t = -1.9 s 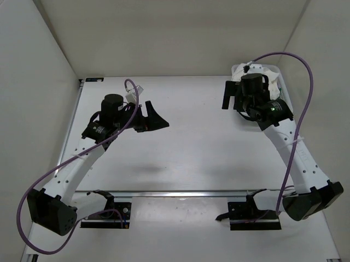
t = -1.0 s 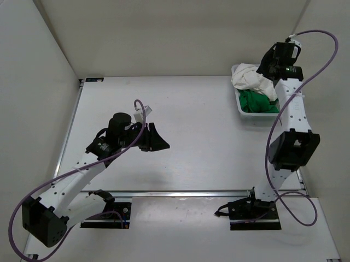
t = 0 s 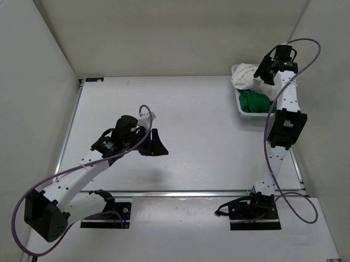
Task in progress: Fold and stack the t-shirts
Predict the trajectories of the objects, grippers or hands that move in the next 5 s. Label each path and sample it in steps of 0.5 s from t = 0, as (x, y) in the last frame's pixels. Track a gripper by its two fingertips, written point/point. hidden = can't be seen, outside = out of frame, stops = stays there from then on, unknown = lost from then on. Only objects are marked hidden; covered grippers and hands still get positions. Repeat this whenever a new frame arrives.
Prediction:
white t-shirt: (256, 81) (256, 81) (256, 81) (256, 81) (256, 81) (256, 81) (256, 81) (251, 79) (251, 57) (212, 101) (199, 131)
robot's left gripper: (162, 152)/(168, 152) (161, 152)/(167, 153) (162, 148)/(167, 149) (162, 140)/(168, 141) (163, 141)/(169, 141) (164, 142)/(170, 142) (164, 143)/(170, 143) (164, 143)/(170, 143) (160, 128)/(167, 127) (142, 114)/(152, 108) (142, 134)/(151, 129)
robot's right gripper: (255, 77)/(264, 82) (252, 75)/(258, 78) (258, 66)/(260, 67) (276, 33)/(284, 37) (262, 80)/(269, 85) (253, 66)/(259, 71) (254, 74)/(261, 79) (244, 76)/(245, 77) (255, 30)/(257, 30) (246, 29)/(247, 29) (195, 94)/(196, 94)

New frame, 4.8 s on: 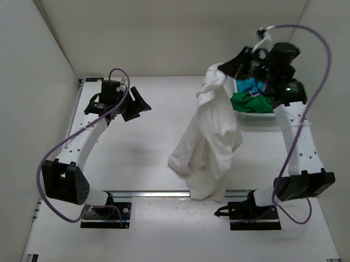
white t-shirt: (208, 140) (189, 120) (183, 112) (186, 114) (192, 114) (174, 108) (144, 115) (148, 137) stops
robot's left gripper: (141, 115)/(151, 109) (143, 136)/(152, 133) (146, 150)/(159, 149) (144, 150)/(157, 144) (156, 145)/(156, 145) (132, 85)/(132, 85) (145, 60)/(145, 60) (176, 123)/(189, 120) (124, 130)/(132, 123) (117, 132)/(120, 127) (116, 128)/(118, 123)
robot's right gripper: (218, 67)/(219, 67) (183, 66)/(184, 65) (192, 58)/(194, 58) (198, 65)/(200, 65) (212, 62)/(214, 62) (212, 66)/(213, 66) (195, 82)/(204, 81) (225, 108)/(227, 108) (179, 117)/(181, 117) (195, 115)/(196, 114) (197, 118)/(199, 118)

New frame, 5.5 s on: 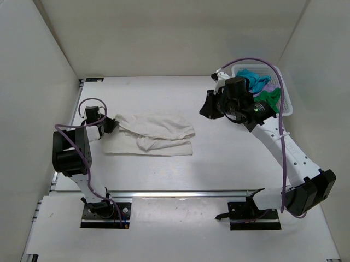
white t-shirt: (149, 135) (146, 134) (152, 135) (154, 135) (153, 136) (152, 136) (152, 136) (159, 137) (173, 140) (178, 142) (177, 142)
robot's left gripper: (118, 122)/(118, 122) (126, 100)/(126, 100) (180, 102)/(180, 102) (181, 125)/(191, 119) (144, 132)/(149, 128) (142, 138)/(148, 134) (125, 141)/(134, 131) (107, 137)/(114, 124) (112, 140)/(120, 128) (130, 126)/(135, 118) (122, 119)/(129, 114)
robot's right gripper: (200, 112)/(202, 112) (202, 114)/(204, 114) (194, 113)/(198, 112) (205, 127)/(210, 128) (195, 151)/(201, 153) (193, 142)/(198, 143) (194, 139)/(195, 140) (205, 124)/(206, 124) (229, 123)/(230, 123) (230, 135)/(232, 135) (229, 136)/(230, 136)

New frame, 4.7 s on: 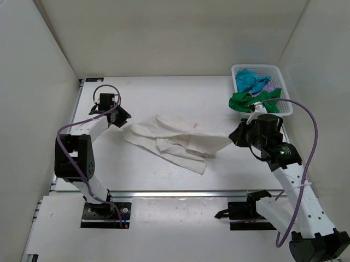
white t-shirt: (177, 142) (177, 142) (177, 142) (177, 141) (172, 137) (172, 139) (173, 141) (173, 140) (171, 129) (159, 103) (149, 115)
robot's left gripper: (126, 121)/(130, 117) (127, 117)/(133, 115) (125, 127)/(132, 126) (129, 122)/(129, 122) (104, 114)/(113, 105) (118, 141)/(123, 132) (121, 134)/(123, 127) (121, 132)/(122, 127) (119, 127)/(119, 127) (78, 27)/(78, 27) (81, 43)/(81, 43)
robot's right gripper: (230, 136)/(231, 136) (229, 137)/(230, 137) (228, 137)/(230, 137) (227, 138)/(228, 138) (228, 130)/(229, 129) (233, 150)/(234, 150) (231, 151)/(232, 151) (231, 149)/(232, 149) (232, 139)/(233, 139) (228, 65)/(231, 65) (267, 36)/(270, 36)

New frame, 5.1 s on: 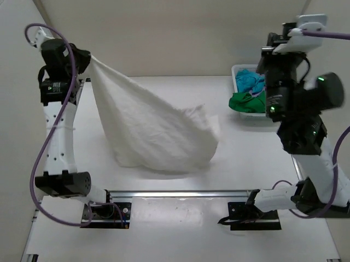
white t-shirt: (151, 125) (136, 142) (139, 145) (140, 146) (140, 146) (140, 146) (142, 144) (147, 145) (153, 147) stops
robot's left gripper: (87, 51)/(87, 51) (102, 92)/(102, 92) (112, 107)/(112, 107) (121, 115)/(121, 115) (121, 115)/(121, 115) (122, 115)/(122, 115) (122, 113)/(122, 113) (126, 104)/(126, 104) (130, 124)/(130, 124) stops
robot's right gripper: (263, 33)/(266, 33) (207, 121)/(209, 121) (180, 135)/(182, 135) (176, 139)/(179, 139) (175, 141)/(178, 142) (173, 141)/(176, 141) (176, 138)/(177, 139) (185, 130)/(186, 130) (197, 159)/(200, 160) (195, 154)/(198, 155) (198, 154)/(201, 155)

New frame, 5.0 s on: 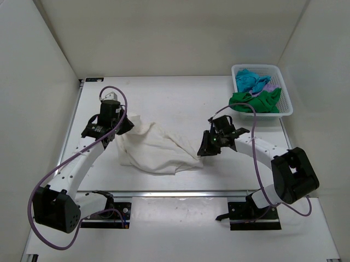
white t-shirt: (154, 148) (154, 148) (155, 147) (154, 116) (169, 116) (174, 114) (168, 57) (167, 87) (163, 121) (158, 133) (158, 127)
robot's left gripper: (133, 124)/(133, 124) (133, 124)/(133, 124) (133, 123)/(133, 123) (109, 66)/(109, 66) (103, 54)/(103, 54) (113, 80)/(113, 80) (87, 25)/(87, 25) (72, 17)/(72, 17) (105, 67)/(105, 67) (118, 92)/(118, 92) (115, 76)/(115, 76)
robot's right gripper: (198, 154)/(201, 155) (195, 156)/(198, 157) (199, 154)/(200, 155) (203, 65)/(205, 65) (228, 42)/(230, 42) (218, 68)/(219, 68) (247, 5)/(249, 5) (228, 9)/(232, 8) (230, 42)/(231, 42) (212, 82)/(213, 82) (214, 64)/(215, 64)

